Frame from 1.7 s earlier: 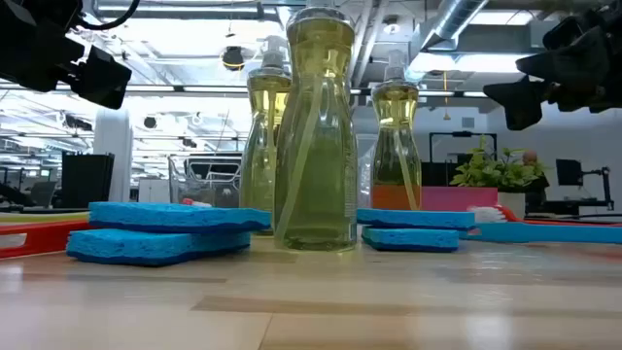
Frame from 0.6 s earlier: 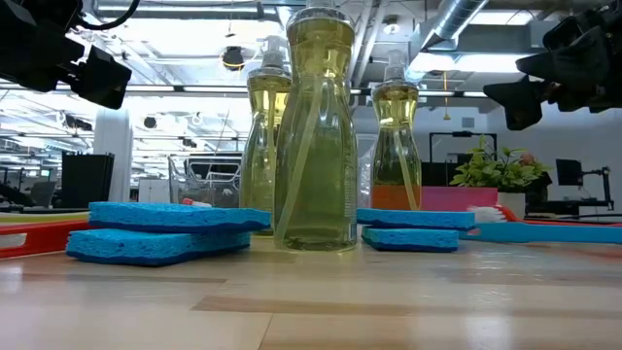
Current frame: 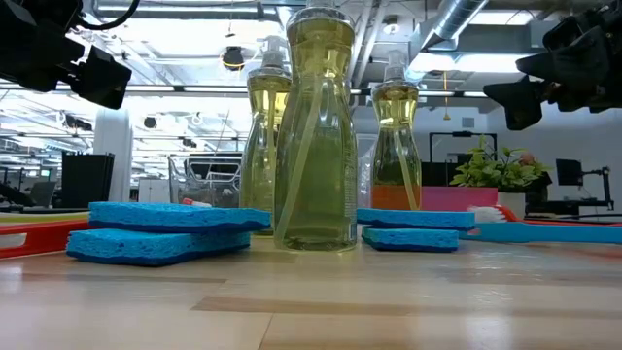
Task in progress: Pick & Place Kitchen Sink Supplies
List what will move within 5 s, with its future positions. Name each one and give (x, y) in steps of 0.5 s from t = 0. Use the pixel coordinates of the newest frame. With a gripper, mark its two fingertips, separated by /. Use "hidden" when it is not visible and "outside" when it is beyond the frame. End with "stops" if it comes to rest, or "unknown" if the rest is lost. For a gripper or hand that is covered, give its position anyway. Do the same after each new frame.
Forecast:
left gripper: (131, 71)/(93, 46) (131, 63)/(118, 40) (131, 55)/(138, 26) (130, 41)/(132, 7) (129, 38)/(133, 0) (128, 46)/(142, 0) (151, 38)/(162, 5) (212, 32)/(211, 17) (218, 44)/(213, 27) stops
right gripper: (483, 89)/(515, 63) (483, 89)/(515, 63) (483, 89)/(515, 63) (482, 63)/(510, 33) (483, 37)/(507, 6) (483, 35)/(499, 7) (473, 52)/(480, 22) (454, 61)/(462, 35) (427, 77)/(431, 56) (410, 79)/(411, 62) (408, 79)/(409, 61)

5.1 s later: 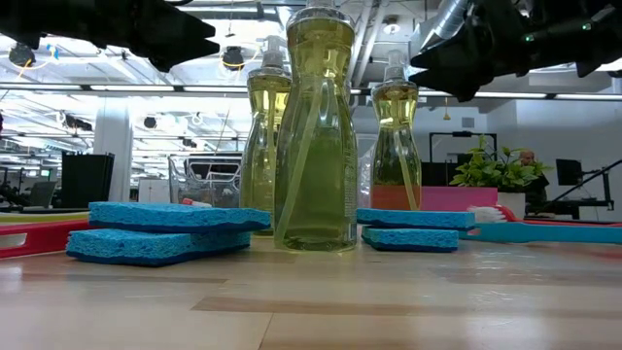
yellow soap bottle: (397, 148) (397, 148) (397, 148) (397, 148) (397, 148) (397, 148) (397, 148) (397, 148) (393, 133) (390, 115) (386, 96)
right gripper: (408, 79)/(409, 61) (404, 77)/(394, 63) (402, 74)/(389, 57) (380, 73)/(376, 56) (376, 75)/(372, 58) (376, 76)/(371, 59) (377, 75)/(374, 65) (377, 75)/(374, 66) (371, 62)/(368, 53) (364, 45)/(360, 37) (357, 28)/(353, 20)

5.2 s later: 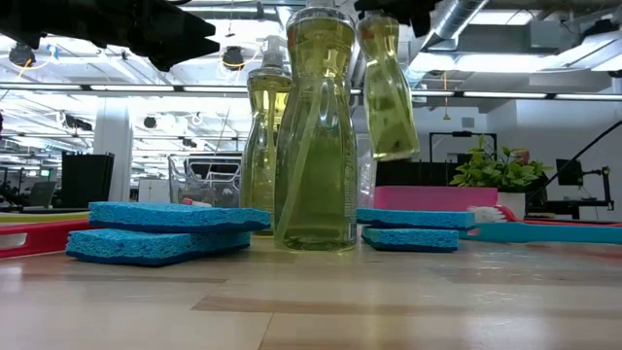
yellow soap bottle: (386, 78) (383, 39) (371, 46) (346, 98) (330, 135) (328, 148) (329, 150) (331, 152) (337, 156) (345, 160) (350, 162)
pink plastic tray: (435, 206) (435, 206) (435, 206) (435, 206) (435, 206) (443, 206) stops
right gripper: (358, 14)/(354, 5) (363, 0)/(359, 0) (360, 0)/(356, 0) (332, 42)/(328, 35) (322, 80)/(318, 74) (325, 99)/(321, 93) (324, 102)/(320, 96) (326, 104)/(322, 98) (332, 110)/(329, 104) (338, 113)/(334, 107) (342, 115)/(336, 109)

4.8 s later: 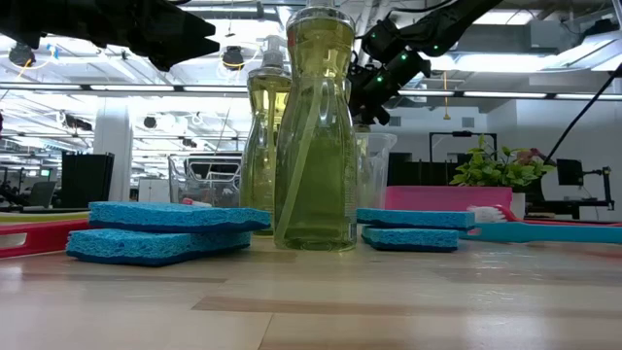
left gripper: (221, 48)/(216, 30) (221, 48)/(216, 30) (221, 48)/(216, 30) (221, 48)/(216, 30) (221, 48)/(216, 30) (221, 46)/(216, 27) (221, 42)/(217, 21) (233, 46)/(230, 25) (262, 59)/(264, 41) (287, 64)/(293, 50) (290, 63)/(296, 44)
right gripper: (341, 115)/(337, 109) (344, 115)/(333, 108) (349, 115)/(331, 108) (356, 111)/(336, 105) (369, 95)/(356, 86) (395, 71)/(390, 58) (418, 60)/(419, 42) (431, 62)/(439, 39) (433, 64)/(446, 39) (434, 66)/(448, 40) (435, 69)/(450, 42)

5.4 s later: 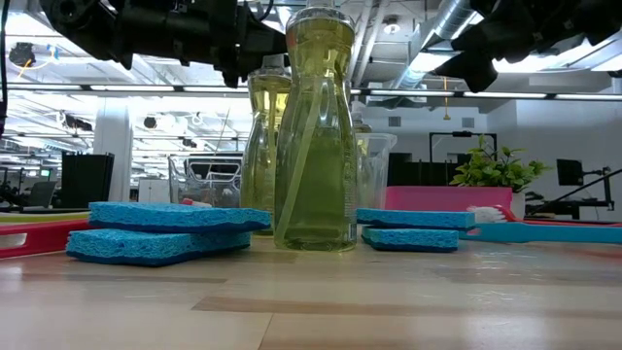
yellow soap bottle: (269, 142) (269, 139) (269, 137) (261, 96) (240, 52) (234, 31) (231, 16) (272, 40) (290, 61) (301, 82) (313, 103)
left gripper: (290, 58)/(295, 43) (288, 53)/(293, 42) (287, 49)/(291, 41) (273, 8)/(277, 5) (248, 0)/(252, 0) (240, 0)/(244, 0) (236, 0)/(240, 0) (280, 0)/(285, 0) (298, 11)/(304, 10) (311, 25)/(316, 22) (323, 39)/(328, 34)

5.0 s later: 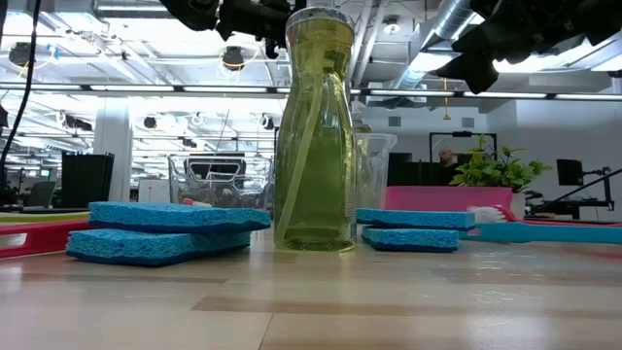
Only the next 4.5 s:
yellow soap bottle: (313, 103) (316, 123) (317, 141) (317, 156) stops
left gripper: (323, 39)/(328, 34) (325, 63)/(331, 58) (326, 83)/(331, 78) (323, 99)/(329, 95) (320, 103)/(326, 99) (314, 104)/(330, 100) (307, 106)/(335, 100) (308, 106)/(336, 100) (308, 106)/(336, 100) (303, 87)/(331, 79)

